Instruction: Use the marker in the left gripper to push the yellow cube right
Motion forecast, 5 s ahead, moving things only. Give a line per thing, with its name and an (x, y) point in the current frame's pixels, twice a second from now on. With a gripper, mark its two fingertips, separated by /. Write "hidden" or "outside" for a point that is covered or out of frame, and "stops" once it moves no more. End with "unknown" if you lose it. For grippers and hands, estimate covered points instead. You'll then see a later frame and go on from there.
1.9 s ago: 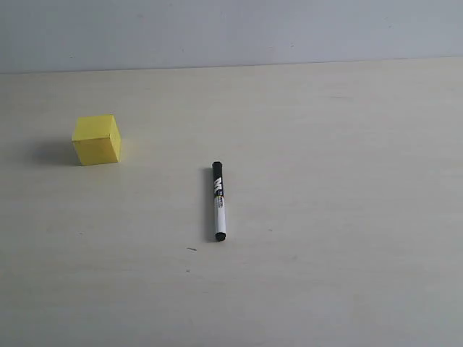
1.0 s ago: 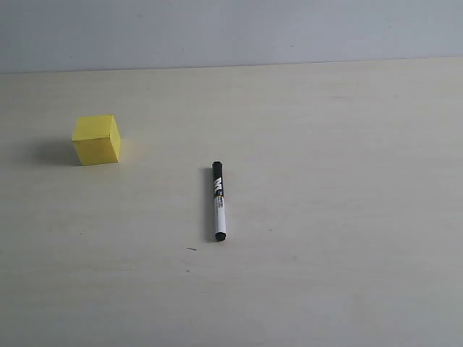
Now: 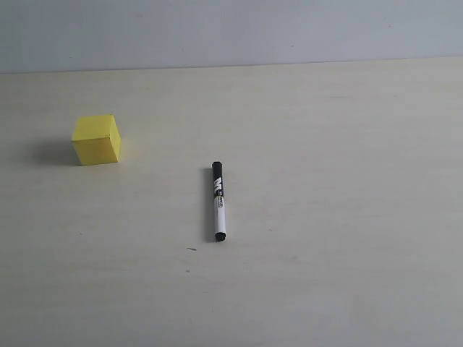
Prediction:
black and white marker: (218, 201) (218, 201) (218, 201) (218, 201) (218, 201) (218, 201) (218, 201) (216, 146) (213, 91) (104, 33) (2, 79)
robot's left gripper: outside outside outside (154, 173)/(177, 175) (211, 199)/(249, 201) (212, 216)/(248, 220) (209, 217)/(245, 220) (218, 217)/(231, 219) (192, 106)/(202, 117) (98, 23)/(102, 38) outside

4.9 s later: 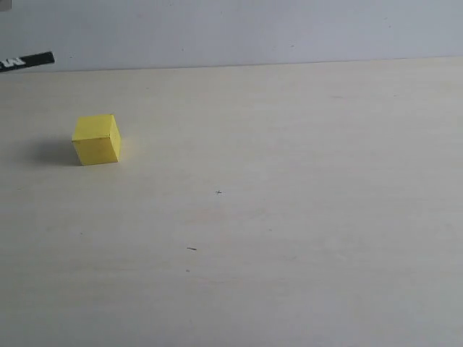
yellow cube: (96, 140) (96, 140) (107, 139) (120, 139) (141, 137) (165, 134) (188, 131) (203, 129) (203, 129) (203, 129) (210, 129)
black and white marker: (1, 66) (4, 134) (32, 136) (52, 138) (51, 141) (87, 134) (122, 127) (133, 123) (115, 126) (118, 128) (132, 128)
robot's left gripper: outside outside outside (53, 133)/(49, 142) (37, 138)/(33, 147) (57, 149)/(53, 158) (98, 139)/(97, 148) (107, 126)/(105, 135) (96, 126)/(93, 135) (96, 125)/(94, 134) (112, 128)/(110, 137)

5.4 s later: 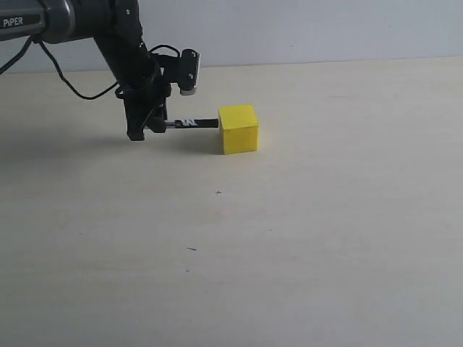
yellow cube: (239, 129) (239, 129) (251, 128) (272, 128) (300, 127) (300, 127) (303, 127) (312, 127) (321, 127) (327, 127) (327, 127)
black and white marker: (179, 124) (172, 128) (179, 128) (195, 127) (218, 126) (219, 128) (227, 124) (240, 121) (254, 120) (261, 128) (259, 134)
robot's left gripper: (159, 122)/(158, 132) (144, 130)/(143, 139) (182, 130)/(182, 139) (183, 130)/(183, 139) (188, 131)/(188, 140) (200, 128)/(200, 137) (213, 121)/(213, 131) (228, 121)/(228, 131) (246, 124)/(247, 134) (242, 129)/(243, 139) (244, 134)/(244, 144)

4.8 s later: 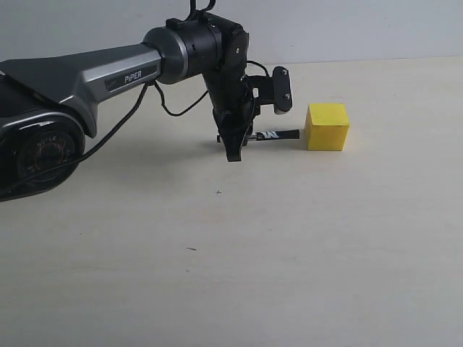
yellow cube: (327, 127) (327, 127) (327, 127) (327, 127) (327, 127) (327, 127) (327, 127) (341, 127) (362, 128) (366, 127) (370, 126)
robot's left gripper: (241, 135)/(241, 145) (233, 130)/(234, 140) (240, 126)/(241, 136) (244, 124)/(245, 135) (232, 107)/(233, 119) (253, 108)/(253, 120) (240, 124)/(240, 136) (252, 118)/(251, 130) (271, 110)/(271, 122) (289, 121)/(290, 133) (286, 116)/(289, 128)

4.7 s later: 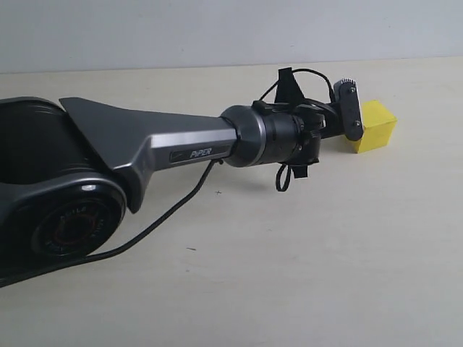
black and white marker: hidden hidden hidden hidden hidden hidden (305, 129) (312, 127) (309, 126) (308, 113) (283, 81)
robot's left gripper: (291, 114)/(293, 125) (287, 120)/(290, 132) (286, 127)/(290, 138) (286, 117)/(290, 128) (290, 125)/(294, 136) (278, 118)/(282, 129) (287, 133)/(291, 143) (290, 127)/(295, 137) (296, 127)/(302, 137) (290, 120)/(296, 130) (259, 78)/(267, 88)

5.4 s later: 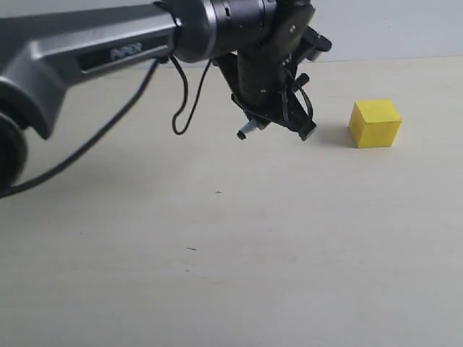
black and white marker: (273, 106) (243, 143) (212, 180) (215, 191) (215, 198) stops
robot's left gripper: (255, 116)/(265, 125) (205, 177)/(219, 181) (192, 207)/(207, 207) (214, 209)/(227, 208) (211, 220)/(224, 219) (200, 201)/(230, 200) (216, 155)/(217, 155) (201, 136)/(202, 136) (28, 193)/(29, 193) outside outside

